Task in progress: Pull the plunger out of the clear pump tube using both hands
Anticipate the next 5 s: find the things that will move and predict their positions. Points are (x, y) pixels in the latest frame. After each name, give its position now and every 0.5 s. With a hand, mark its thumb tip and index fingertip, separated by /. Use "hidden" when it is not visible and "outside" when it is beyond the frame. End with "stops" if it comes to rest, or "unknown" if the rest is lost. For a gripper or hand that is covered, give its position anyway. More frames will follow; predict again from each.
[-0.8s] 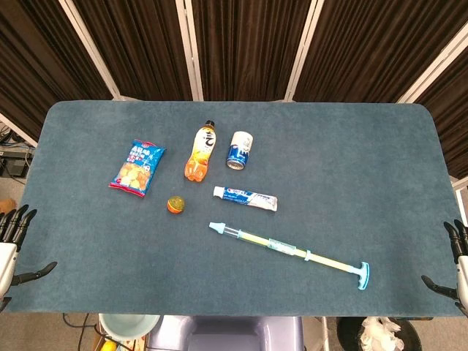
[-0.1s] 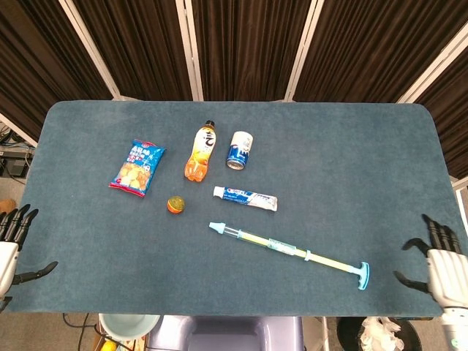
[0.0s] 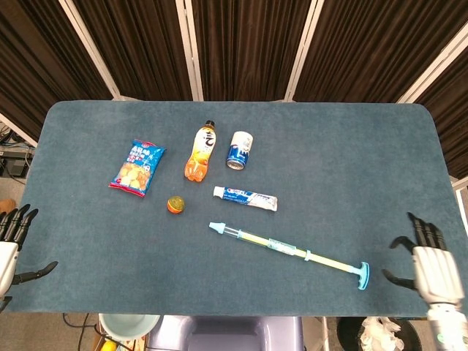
clear toy water pump with yellow plunger and blue handle: (291, 252) (291, 252) (291, 252) (291, 252) (291, 252) (291, 252) (292, 250) (289, 246) (279, 248) (277, 253) (275, 256)
left robot hand: (58, 262)/(38, 209) (57, 262)/(38, 209) (58, 262)/(38, 209) (58, 262)/(38, 209) (58, 262)/(38, 209) (58, 262)/(38, 209) (58, 262)/(39, 209) (62, 263)/(44, 210) (73, 261)/(58, 209) (99, 247)/(96, 207) (143, 242)/(146, 209)
right robot hand: (382, 270)/(390, 247) (333, 266)/(339, 245) (336, 270)/(342, 250) (333, 272)/(340, 255) (338, 272)/(345, 255) (342, 273)/(349, 260) (345, 275)/(351, 264) (342, 274)/(348, 263) (336, 273)/(340, 264) (334, 275)/(338, 266) (334, 276)/(337, 267)

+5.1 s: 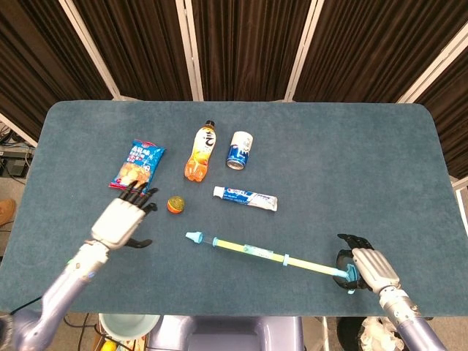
clear toy water pump with yellow plunger and blue handle: (274, 257) (274, 257) (275, 257) (275, 256) (275, 256) (276, 257) (272, 255) (266, 251) (257, 246) (251, 243) (252, 244)
left robot hand: (152, 242)/(156, 210) (179, 246)/(184, 216) (192, 250)/(195, 226) (197, 251)/(199, 229) (201, 252)/(203, 233) (204, 251)/(204, 235) (197, 249)/(196, 235) (180, 247)/(178, 233) (157, 244)/(154, 229) (143, 241)/(139, 228) (143, 245)/(138, 232)
right robot hand: (333, 276)/(337, 267) (334, 276)/(338, 266) (334, 275)/(339, 265) (336, 274)/(339, 264) (337, 274)/(340, 264) (338, 274)/(342, 263) (339, 271)/(343, 260) (343, 265)/(347, 255) (348, 260)/(352, 250) (352, 257)/(357, 247) (355, 257)/(360, 247)

